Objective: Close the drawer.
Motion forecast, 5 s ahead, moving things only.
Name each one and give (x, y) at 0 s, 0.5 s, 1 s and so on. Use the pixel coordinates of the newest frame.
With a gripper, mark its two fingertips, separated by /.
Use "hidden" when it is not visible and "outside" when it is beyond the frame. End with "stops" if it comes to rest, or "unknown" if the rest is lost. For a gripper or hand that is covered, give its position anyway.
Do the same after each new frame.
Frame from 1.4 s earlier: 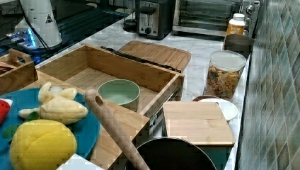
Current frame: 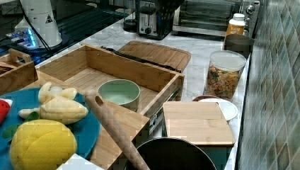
wooden drawer with black handle: (112, 85) (112, 85) (112, 85) (112, 85) (112, 85) (112, 85) (112, 85) (99, 94) (79, 111) (61, 127) (61, 127)
light green bowl: (119, 96) (119, 96) (119, 96) (119, 96) (119, 96) (119, 96) (119, 96) (106, 106) hidden hidden hidden
black robot gripper: (168, 13)/(171, 13) (164, 46)/(168, 46) (160, 54)/(164, 55) (156, 57)/(160, 58) (152, 59)/(156, 60) (147, 60)/(151, 61) (142, 62)/(146, 63) (138, 71)/(142, 72) (121, 85)/(126, 87) (107, 98)/(111, 100) (111, 100)/(116, 102)

